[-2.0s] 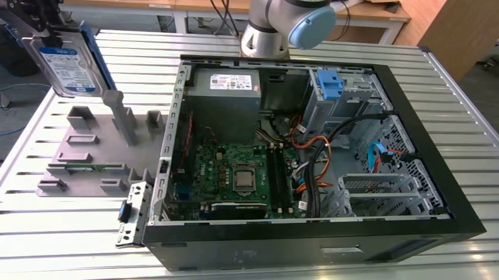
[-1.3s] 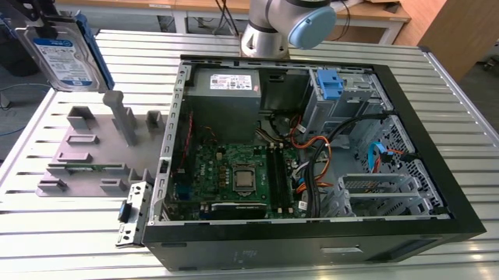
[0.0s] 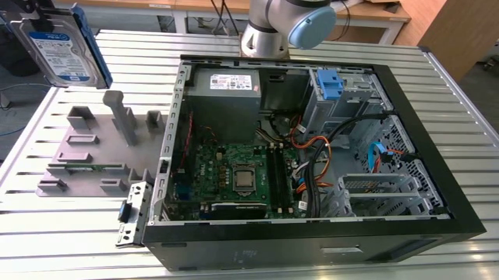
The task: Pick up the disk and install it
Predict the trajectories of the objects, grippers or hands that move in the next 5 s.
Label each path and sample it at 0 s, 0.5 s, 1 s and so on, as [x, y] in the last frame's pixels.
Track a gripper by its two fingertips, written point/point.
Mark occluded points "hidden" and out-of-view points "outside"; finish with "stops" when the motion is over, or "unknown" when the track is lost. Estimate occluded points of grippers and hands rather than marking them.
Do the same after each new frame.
hard drive in blue caddy: [63, 50] [61, 47] [59, 43] [55, 37] [53, 33] [52, 32] [51, 31] [51, 30] [49, 27] [48, 25] [47, 22]
gripper: [60, 49]/[53, 57] [59, 48]/[53, 56] [57, 42]/[50, 51] [53, 36]/[46, 44] [51, 31]/[44, 40] [50, 29]/[43, 37] [50, 29]/[42, 37] [50, 28]/[42, 37] [48, 25]/[40, 33] [47, 23]/[39, 30] [46, 21]/[38, 29]

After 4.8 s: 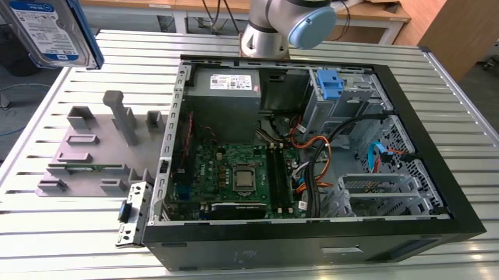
hard drive in blue caddy: [48, 24] [45, 20] [42, 16] [40, 12] [39, 9] [36, 5] [35, 3] [33, 1] stops
gripper: [47, 22]/[39, 30] [44, 17]/[36, 25] [42, 13]/[34, 21] [38, 6]/[30, 13] [37, 2]/[28, 10] outside/[25, 5] outside outside outside outside outside

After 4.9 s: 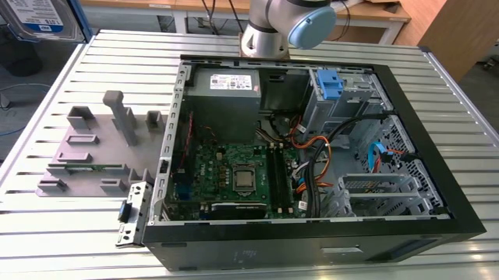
hard drive in blue caddy: [32, 0] [31, 0] [30, 0] [29, 0] [27, 0] [25, 0] [24, 0] [22, 0] [21, 0] stops

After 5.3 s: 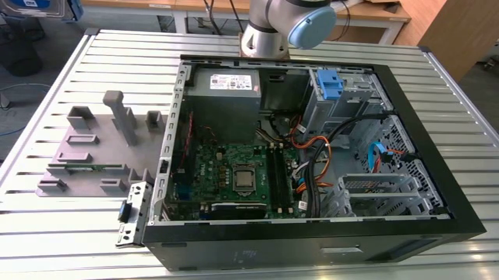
hard drive in blue caddy: [16, 0] [14, 0] [13, 0] [13, 0] [13, 0] [12, 0] [11, 0] [10, 0] [17, 0] [25, 0] [34, 0]

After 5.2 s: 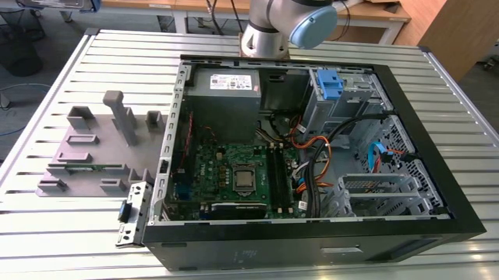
hard drive in blue caddy: [37, 0] [54, 0] [71, 0] [91, 0] [109, 0] [126, 0] [142, 0] [158, 0] [175, 0] [193, 0] [204, 0]

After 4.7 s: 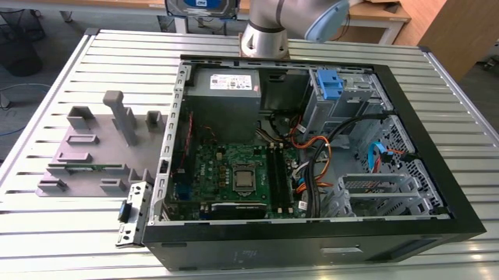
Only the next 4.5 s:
hard drive in blue caddy: [200, 0] [206, 0] [213, 0] [220, 0] [231, 0] [241, 0] [251, 0] [263, 0] [273, 0] [278, 0]

